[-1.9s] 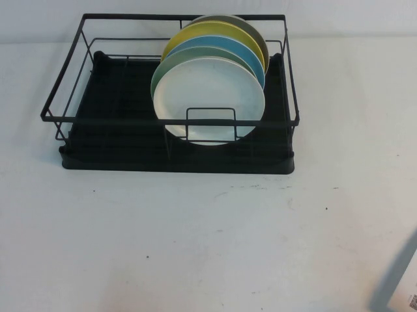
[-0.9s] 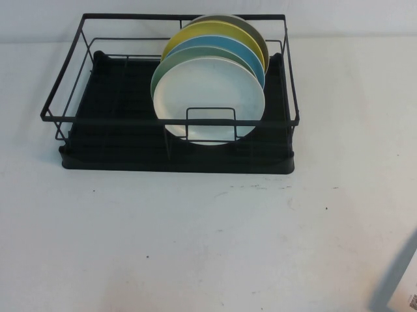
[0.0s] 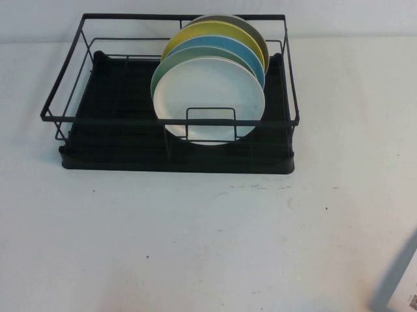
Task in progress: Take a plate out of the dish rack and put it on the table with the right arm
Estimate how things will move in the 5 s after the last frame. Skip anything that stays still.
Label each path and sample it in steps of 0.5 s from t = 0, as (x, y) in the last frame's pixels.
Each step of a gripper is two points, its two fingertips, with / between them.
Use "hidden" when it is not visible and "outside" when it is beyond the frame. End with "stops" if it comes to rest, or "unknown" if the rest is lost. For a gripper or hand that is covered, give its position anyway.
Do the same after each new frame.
robot's right gripper: outside outside outside outside (382, 155)/(382, 155) (270, 94)/(270, 94) (253, 66)/(256, 64) (239, 83)/(251, 70) (243, 73)/(254, 59) (225, 77)/(234, 61) (225, 81)/(235, 65)

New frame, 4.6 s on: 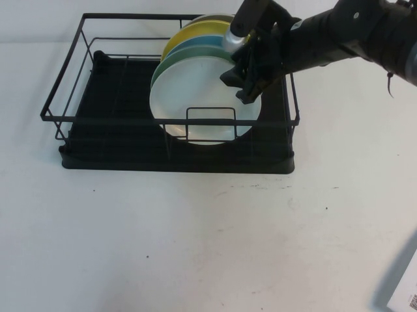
white plate: (205, 100) (205, 100) (203, 95) (200, 75) (197, 52) (237, 81) (262, 180) (240, 197) (213, 198) (206, 199) (200, 210)
robot's right gripper: (225, 80)/(234, 63) (225, 81)/(234, 65) (230, 69)/(232, 65) (231, 53)/(233, 49) (238, 5)/(240, 2) (292, 51)/(296, 49) (332, 160)/(336, 159) (296, 190)/(300, 191) (256, 200)/(259, 200) (253, 200)/(256, 201) (250, 209)/(254, 211)

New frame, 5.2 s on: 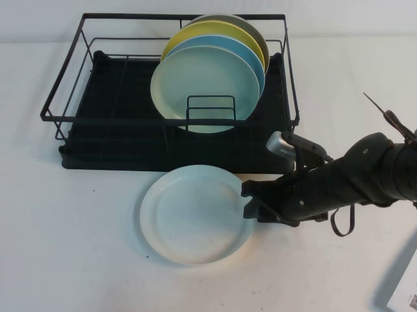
robot's right gripper: (246, 212)/(257, 215) (257, 190)/(275, 190) (315, 161)/(315, 160) (366, 225)/(366, 225) (414, 226)/(414, 226) outside outside stops

